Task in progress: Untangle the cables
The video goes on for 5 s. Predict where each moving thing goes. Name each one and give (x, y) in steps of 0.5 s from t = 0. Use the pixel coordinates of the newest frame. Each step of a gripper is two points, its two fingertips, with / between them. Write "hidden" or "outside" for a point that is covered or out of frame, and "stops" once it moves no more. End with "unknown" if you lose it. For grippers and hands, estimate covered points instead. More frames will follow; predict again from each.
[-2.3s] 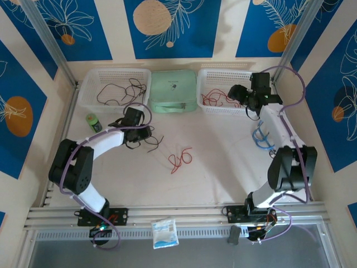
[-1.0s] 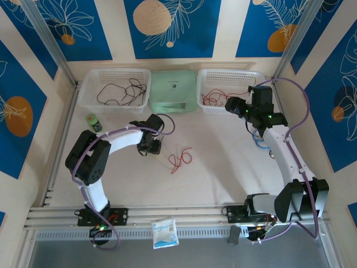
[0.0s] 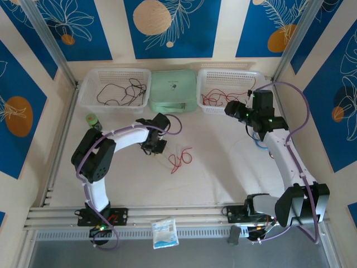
black cable: (152, 143) (154, 135) (156, 127) (158, 119) (160, 115) (160, 115) (162, 123) (166, 141) (169, 134) (169, 134) (176, 125)
robot's left gripper: (157, 151)/(157, 151) (165, 111)/(165, 111) (164, 113)/(164, 113) (164, 113)/(165, 113) (163, 110)/(163, 110) (160, 104)/(160, 104) (136, 83)/(136, 83) (133, 83)/(141, 85) (169, 116)/(184, 130) (179, 109)/(191, 120) (187, 114)/(187, 114)
robot's right gripper: (230, 108)/(243, 114) (210, 121)/(218, 127) (185, 117)/(190, 128) (181, 116)/(187, 130) (170, 118)/(177, 132) (167, 126)/(167, 126) (182, 132)/(182, 132) (183, 130)/(183, 130) (185, 104)/(185, 105) (186, 108)/(186, 109) (189, 105)/(192, 109)

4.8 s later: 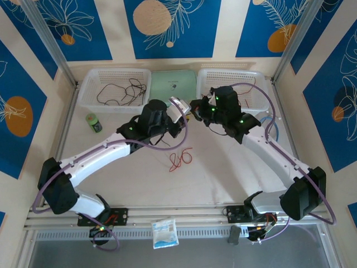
black cable: (173, 130) (168, 114) (126, 89) (118, 89) (117, 92) stops
red cable: (180, 159) (180, 159) (180, 159) (180, 159) (180, 159) (180, 159) (176, 157) (171, 147) (176, 134) (189, 119) (190, 116)
robot's left gripper: (185, 115)/(187, 117) (177, 98)/(177, 98) (124, 49)/(124, 49) (113, 56)/(113, 56) (113, 78)/(126, 76) (109, 70)/(129, 67) (108, 78)/(129, 74) (126, 109)/(145, 108) (146, 132)/(163, 136) (170, 129)/(181, 141) (176, 124)/(186, 144)
robot's right gripper: (188, 107)/(188, 107) (201, 102)/(210, 115) (218, 111)/(227, 124) (209, 125)/(221, 135) (187, 156)/(200, 159) (180, 163)/(189, 160) (175, 161)/(181, 159) (178, 155)/(178, 155) (205, 117)/(205, 117) (212, 106)/(212, 106) (208, 99)/(208, 99)

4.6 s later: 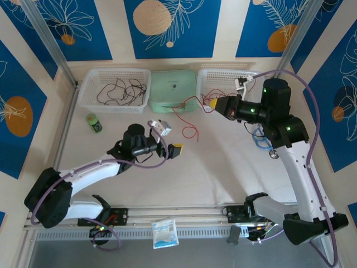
red cable: (191, 116) (189, 117) (187, 117) (185, 117) (185, 114) (198, 103) (225, 85) (242, 51) (244, 52) (236, 65) (228, 78)
robot's left gripper: (171, 130)/(182, 144) (179, 123)/(188, 144) (187, 110)/(195, 133) (195, 116)/(198, 137) (197, 127)/(197, 127) (180, 140)/(180, 140) (171, 135)/(179, 147) (165, 127)/(178, 145) (155, 131)/(170, 149) (150, 134)/(165, 151) (149, 134)/(165, 150)
robot's right gripper: (211, 104)/(211, 104) (208, 97)/(208, 97) (203, 97)/(203, 97) (201, 97)/(201, 97) (200, 97)/(200, 97) (249, 63)/(249, 63) (268, 42)/(268, 42) (284, 5)/(284, 5) (268, 4)/(268, 4) (240, 38)/(240, 38) (231, 70)/(231, 70)

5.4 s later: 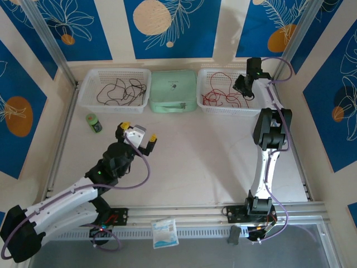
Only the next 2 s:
robot's left gripper: (131, 124)/(152, 134) (107, 122)/(130, 123) (95, 132)/(116, 130) (100, 129)/(120, 129) (102, 127)/(121, 127)
robot's right gripper: (237, 88)/(241, 91) (240, 84)/(253, 91) (235, 124)/(250, 127) (227, 131)/(244, 131) (230, 121)/(248, 122)

